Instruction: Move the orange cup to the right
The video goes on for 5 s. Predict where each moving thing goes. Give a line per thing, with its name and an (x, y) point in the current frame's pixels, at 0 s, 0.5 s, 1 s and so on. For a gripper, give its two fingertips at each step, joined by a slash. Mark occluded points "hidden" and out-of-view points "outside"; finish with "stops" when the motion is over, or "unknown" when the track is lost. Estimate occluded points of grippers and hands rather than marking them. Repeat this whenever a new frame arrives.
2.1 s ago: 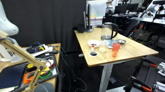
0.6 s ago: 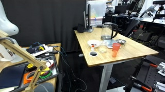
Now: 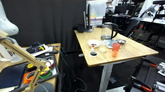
gripper: (132, 16)/(128, 20) (130, 30)/(126, 33) (128, 33)/(124, 36) (128, 36)/(124, 38) (124, 44)/(119, 45) (123, 48)/(117, 50) (123, 48)/(117, 49) (123, 48)/(116, 50) (121, 50)/(115, 51) (119, 52)/(113, 54) (116, 53)/(112, 54)

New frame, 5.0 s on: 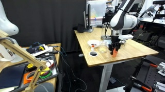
small orange cup: (115, 54) (115, 54) (114, 50) (115, 44) (119, 38) (131, 40) (135, 44) (135, 44) (135, 44) (136, 45) (132, 47)
gripper: (116, 53)/(112, 54) (116, 53)/(113, 54) (115, 52)/(113, 53) (114, 45)/(112, 46) (119, 37)/(116, 37) (133, 38)/(129, 39) (137, 44)/(133, 44) (137, 44)/(133, 44) (136, 44)/(132, 43) (138, 46)/(134, 45) (134, 47)/(131, 46)

